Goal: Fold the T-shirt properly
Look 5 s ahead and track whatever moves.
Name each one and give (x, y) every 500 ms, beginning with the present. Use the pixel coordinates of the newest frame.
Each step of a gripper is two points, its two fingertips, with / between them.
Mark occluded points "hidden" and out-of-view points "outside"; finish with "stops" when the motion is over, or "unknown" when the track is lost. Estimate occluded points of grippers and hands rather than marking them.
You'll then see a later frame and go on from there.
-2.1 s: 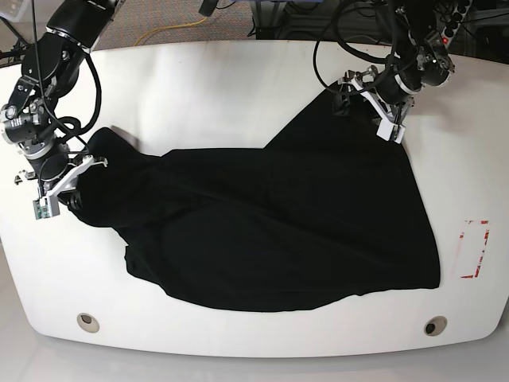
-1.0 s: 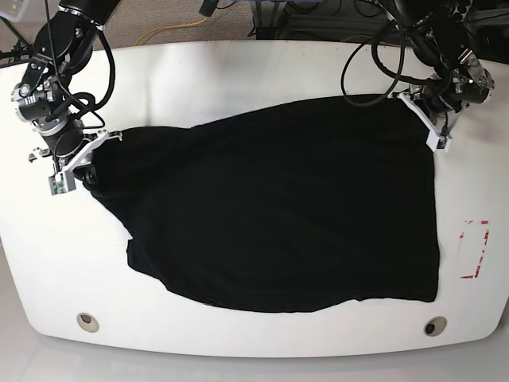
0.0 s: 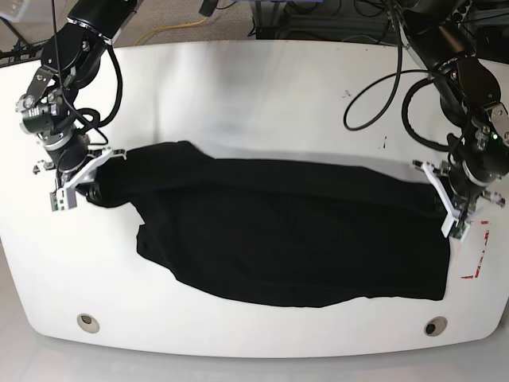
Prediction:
black T-shirt: (278, 227) (266, 267) (257, 302) (262, 322) (251, 290) (243, 236) (243, 175) (258, 128) (263, 146) (265, 174) (266, 205)
robot's left gripper: (437, 221)/(437, 220) (445, 312)/(445, 312) outside outside outside (426, 276)/(425, 275) (401, 147)/(400, 147) (421, 67)/(420, 67) (421, 85)/(420, 84) (411, 173)/(410, 173) (414, 270)/(413, 270)
robot's right gripper: (96, 204)/(95, 204) (69, 275)/(68, 275) (42, 372)/(41, 373) outside (2, 366)/(2, 366) (35, 246)/(34, 246) (74, 154)/(73, 154) (86, 91)/(85, 91) (94, 93)/(93, 93) (94, 163)/(93, 163) (75, 256)/(74, 256)

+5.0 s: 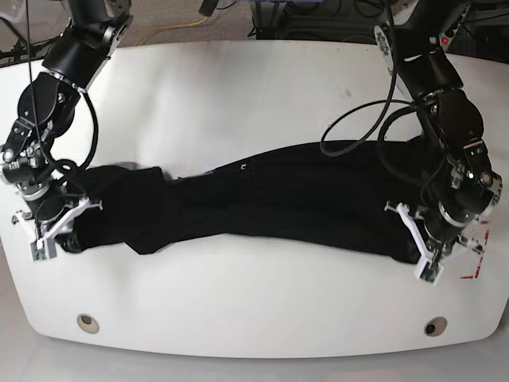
black T-shirt: (266, 200) (266, 284) (286, 330) (262, 290) (244, 251) (250, 213) (256, 178) (262, 164) (256, 184) (258, 195) (260, 197)
robot's left gripper: (411, 262)/(410, 262) (475, 363)/(474, 363) outside (479, 363)/(478, 363) (432, 269)/(431, 268) (417, 166)/(416, 165) (429, 105)/(428, 104) (438, 103)/(437, 103) (436, 161)/(435, 161) (434, 189)/(434, 189) (440, 189)/(419, 185)
robot's right gripper: (76, 249)/(75, 249) (44, 369)/(43, 369) outside (42, 344)/(42, 345) (49, 256)/(49, 256) (60, 171)/(59, 171) (85, 101)/(84, 101) (92, 87)/(91, 87) (88, 138)/(87, 138) (91, 178)/(91, 178) (105, 197)/(92, 192)

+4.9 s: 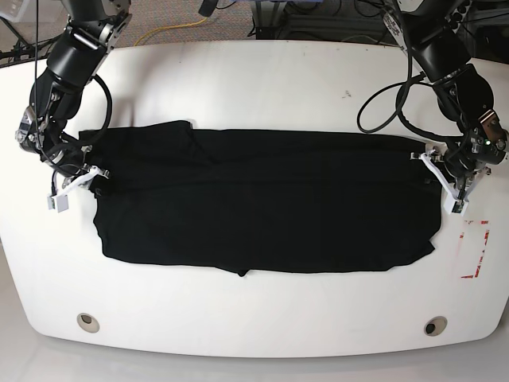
black T-shirt: (260, 197) (260, 197) (260, 197) (261, 197) (267, 184) (274, 157) (277, 137) stops
robot's left gripper: (439, 188)/(425, 186) (467, 214)/(445, 215) (444, 190)/(422, 187) (422, 181)/(406, 179) (430, 155)/(424, 153) (460, 118)/(454, 117) (470, 113)/(456, 111) (488, 126)/(467, 123) (488, 137)/(466, 135) (500, 145)/(479, 145) (495, 151)/(474, 149)
robot's right gripper: (108, 193)/(104, 192) (86, 184)/(61, 176) (90, 165)/(68, 156) (94, 157)/(78, 151) (87, 141)/(85, 140) (93, 97)/(91, 97) (91, 88)/(87, 87) (80, 98)/(54, 95) (101, 159)/(74, 158) (137, 214)/(111, 216) (147, 208)/(121, 210)

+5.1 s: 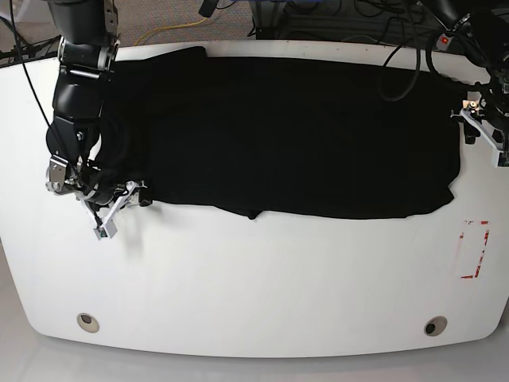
black T-shirt: (277, 135) (275, 133) (275, 132) (275, 132) (275, 132) (272, 137) (268, 144) (264, 149) (259, 154) (262, 156) (270, 156)
robot's left gripper: (492, 149)/(470, 147) (489, 155)/(467, 152) (486, 151)/(465, 149) (484, 148)/(463, 146) (484, 148)/(463, 145) (484, 148)/(462, 145) (472, 150)/(451, 146) (435, 171)/(413, 165) (417, 167)/(397, 162) (425, 154)/(406, 149) (426, 155)/(406, 149)
robot's right gripper: (147, 201)/(125, 203) (140, 180)/(134, 181) (149, 165)/(135, 170) (195, 218)/(169, 224) (243, 221)/(217, 228) (242, 216)/(228, 218) (220, 241)/(219, 241) (208, 257)/(206, 257) (209, 260)/(207, 260) (207, 291)/(187, 296) (169, 258)/(141, 263)

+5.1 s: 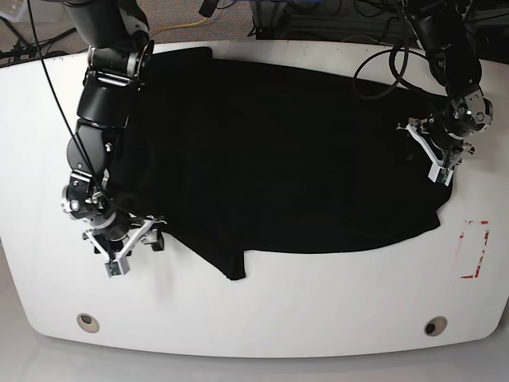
black T-shirt: (272, 156) (278, 155) (291, 149) (299, 146) (300, 146) (300, 146) (300, 146) (300, 147) (297, 157) (291, 167) (283, 145)
robot's left gripper: (426, 155)/(406, 149) (437, 148)/(417, 142) (457, 134)/(437, 127) (488, 171)/(467, 168) (493, 191)/(469, 194) (480, 203)/(458, 211) (479, 201)/(457, 207) (460, 207)/(459, 207) (462, 242)/(461, 242) (476, 243)/(475, 243) (486, 197)/(486, 197)
robot's right gripper: (153, 247)/(126, 249) (128, 219)/(104, 219) (157, 206)/(136, 205) (156, 201)/(150, 201) (158, 199)/(157, 199) (158, 199)/(157, 199) (158, 199)/(157, 199) (157, 200)/(156, 200) (147, 221)/(145, 222) (127, 229)/(126, 229) (120, 201)/(119, 202)

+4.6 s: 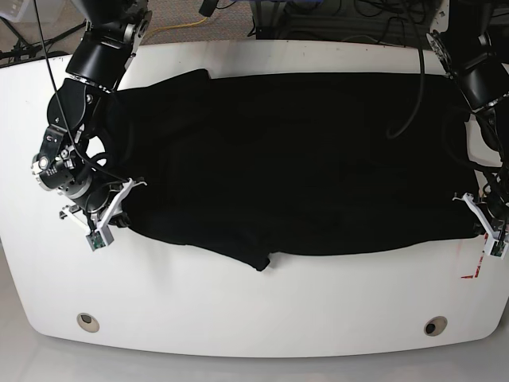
black T-shirt: (291, 164) (282, 141) (266, 129) (266, 125) (266, 125) (266, 125) (267, 126) (271, 124) (276, 115) (281, 105) (282, 103)
robot's left gripper: (477, 236)/(476, 236) (482, 185)/(481, 185) (484, 140)/(483, 140) (481, 124)/(464, 116) (486, 151)/(467, 144) (461, 131)/(443, 125) (456, 125)/(438, 119) (454, 125)/(436, 119) (457, 127)/(440, 120) (465, 125)/(447, 118) (465, 125)/(447, 118)
robot's right gripper: (127, 224)/(125, 224) (119, 197)/(117, 197) (118, 166)/(117, 166) (129, 146)/(104, 151) (132, 178)/(101, 184) (184, 197)/(157, 204) (194, 187)/(187, 189) (177, 185)/(176, 186) (172, 122)/(171, 123) (156, 117)/(155, 118) (155, 95)/(154, 96)

